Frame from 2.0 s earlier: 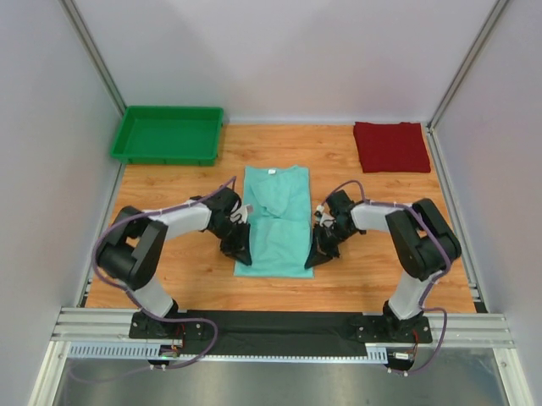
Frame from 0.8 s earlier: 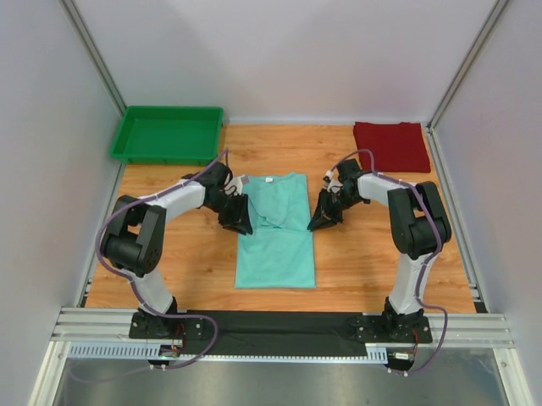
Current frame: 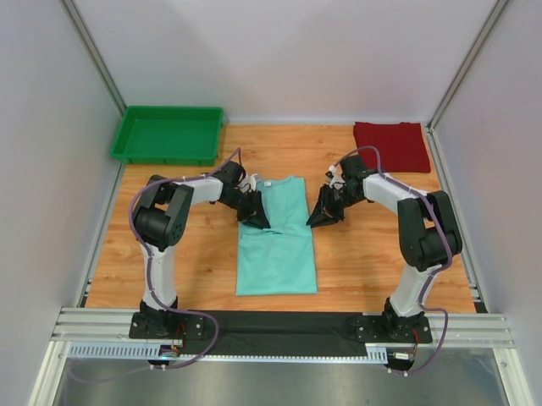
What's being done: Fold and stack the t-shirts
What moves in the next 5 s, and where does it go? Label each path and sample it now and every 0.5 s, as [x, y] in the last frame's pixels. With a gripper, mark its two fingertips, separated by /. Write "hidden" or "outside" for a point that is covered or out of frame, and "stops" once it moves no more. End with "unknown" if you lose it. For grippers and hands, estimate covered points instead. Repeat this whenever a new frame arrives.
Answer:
turquoise t-shirt: [276, 238] [271, 239] [270, 240] [273, 238] [275, 235] [276, 232] [274, 227] [272, 225] [273, 223] [272, 225] [270, 227]
robot's left gripper: [267, 228]/[269, 227] [238, 214]/[250, 214] [252, 235]/[253, 234] [257, 203]/[257, 203] [257, 199]/[260, 198] [250, 176]/[252, 175] [246, 175]/[253, 173] [268, 190]/[271, 190] [274, 215]/[279, 214] [253, 202]/[257, 201] [250, 221]/[253, 219]
robot's right gripper: [307, 224]/[310, 226] [314, 253]/[325, 258] [300, 229]/[301, 229] [278, 193]/[279, 193] [292, 188]/[293, 189] [291, 174]/[292, 174] [300, 167]/[302, 169] [292, 182]/[293, 183] [306, 197]/[306, 197] [297, 200]/[298, 201] [307, 216]/[308, 216]

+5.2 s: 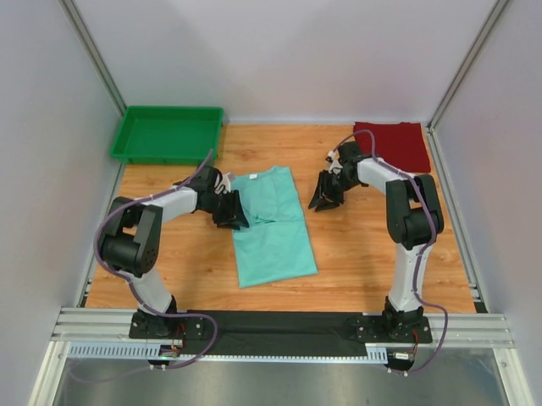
turquoise t-shirt: [269, 228] [268, 228] [268, 228] [268, 228] [268, 228] [267, 228] [267, 227] [266, 225] [272, 235] [273, 248] [266, 255]
robot's left gripper: [240, 227]/[248, 225] [228, 238]/[239, 233] [231, 287]/[241, 275] [233, 292]/[241, 280] [238, 293]/[245, 281] [238, 293]/[243, 282] [240, 288]/[243, 282] [241, 280]/[241, 280] [237, 276]/[237, 276] [230, 296]/[230, 296] [222, 288]/[222, 288]
robot's right gripper: [310, 207]/[315, 210] [316, 250]/[326, 256] [317, 261]/[327, 270] [314, 265]/[323, 272] [310, 264]/[320, 271] [306, 266]/[316, 272] [307, 268]/[312, 272] [308, 270]/[308, 270] [312, 275]/[312, 275] [312, 308]/[312, 308] [308, 295]/[308, 295]

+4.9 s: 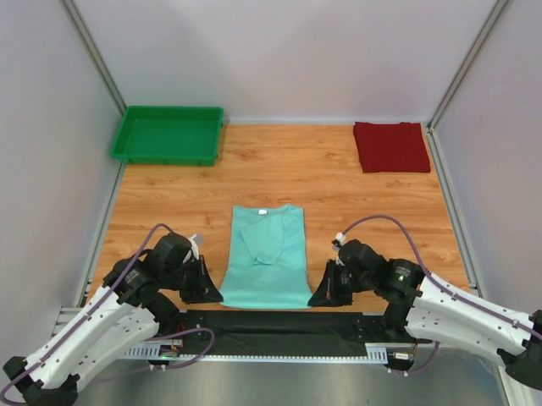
turquoise t-shirt: [267, 259] [263, 241] [260, 229] [253, 211] [253, 211] [256, 221] [268, 231] stops
robot's left gripper: [222, 298]/[222, 298] [226, 259]/[226, 259] [224, 232]/[224, 232] [199, 175]/[223, 166] [198, 214]/[223, 208] [179, 222]/[202, 215] [208, 212]/[226, 207] [221, 197]/[237, 194] [227, 203]/[241, 201] [237, 204]/[237, 204] [244, 192]/[244, 192]
robot's right gripper: [310, 304]/[310, 304] [310, 268]/[310, 268] [297, 221]/[298, 221] [288, 164]/[303, 176] [287, 193]/[301, 199] [291, 238]/[292, 239] [301, 221]/[321, 223] [293, 201]/[305, 202] [292, 206]/[303, 207] [297, 209]/[298, 209] [304, 213]/[304, 213]

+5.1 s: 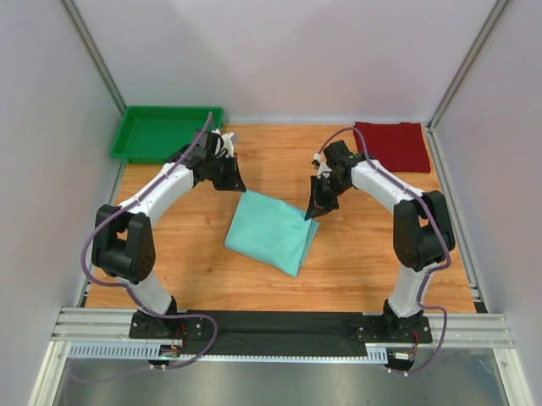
turquoise t-shirt: [271, 232] [282, 243] [285, 242] [279, 233] [278, 230] [281, 229] [283, 228] [284, 228] [282, 225] stops
robot's left gripper: [245, 189]/[245, 189] [270, 196]/[270, 196] [258, 192]/[278, 194] [219, 195]/[242, 196] [254, 181]/[263, 182] [257, 200]/[257, 200] [254, 201]/[254, 201] [250, 179]/[253, 179] [267, 214]/[267, 214] [261, 206]/[263, 206] [262, 232]/[263, 232]
robot's right gripper: [307, 219]/[307, 219] [322, 244]/[322, 244] [327, 247]/[327, 247] [302, 202]/[304, 202] [307, 204]/[307, 204] [309, 203]/[309, 203] [314, 203]/[316, 204] [312, 200]/[322, 202] [289, 207]/[289, 207] [305, 199]/[307, 200] [282, 242]/[282, 242]

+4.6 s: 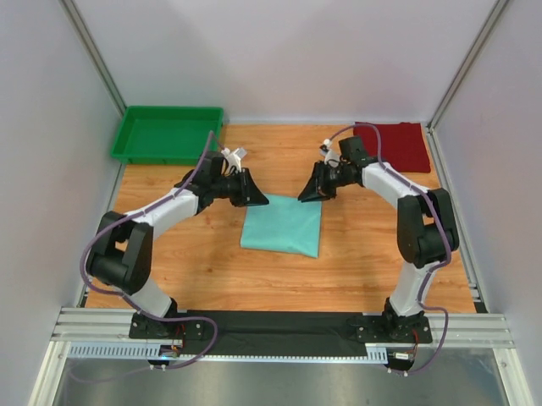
turquoise t-shirt: [281, 224] [279, 227] [277, 230] [276, 231] [276, 231] [276, 230] [273, 228] [273, 232] [276, 230] [297, 214] [343, 176]
robot's left gripper: [266, 203]/[268, 202] [261, 235]/[262, 235] [251, 242]/[255, 241] [275, 243]/[286, 258] [290, 249]/[294, 267] [307, 249]/[307, 254] [299, 248]/[299, 248] [296, 239]/[296, 239] [295, 240]/[295, 240] [258, 207]/[278, 225] [235, 236]/[255, 250]
robot's right gripper: [298, 200]/[300, 201] [286, 247]/[286, 247] [311, 254]/[313, 255] [327, 218]/[339, 227] [334, 233]/[346, 243] [333, 230]/[345, 240] [323, 214]/[336, 230] [300, 215]/[312, 231] [294, 222]/[299, 227] [309, 191]/[309, 191] [360, 154]/[360, 154]

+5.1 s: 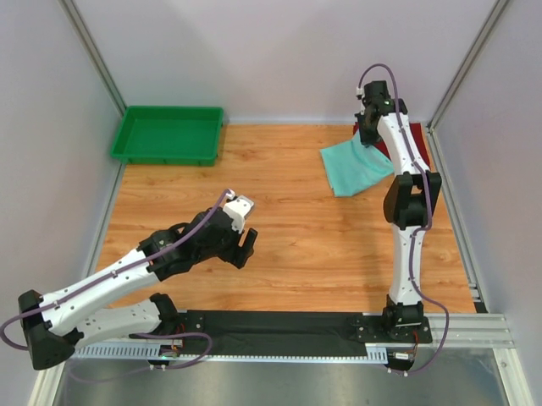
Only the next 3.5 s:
turquoise t-shirt: [356, 165] [369, 150] [379, 141] [383, 141] [386, 141] [390, 141] [390, 144] [394, 147]
robot's left gripper: [233, 237]/[253, 250] [235, 239]/[254, 251] [234, 238]/[253, 249] [235, 238]/[254, 249] [238, 235]/[258, 247] [241, 235]/[261, 245] [244, 235]/[263, 245] [239, 235]/[259, 245]
robot's right gripper: [369, 146]/[369, 146] [382, 131]/[382, 131] [392, 116]/[392, 116] [397, 116]/[397, 116] [403, 122]/[403, 122] [413, 123]/[413, 123] [413, 128]/[415, 128] [402, 121]/[431, 121]

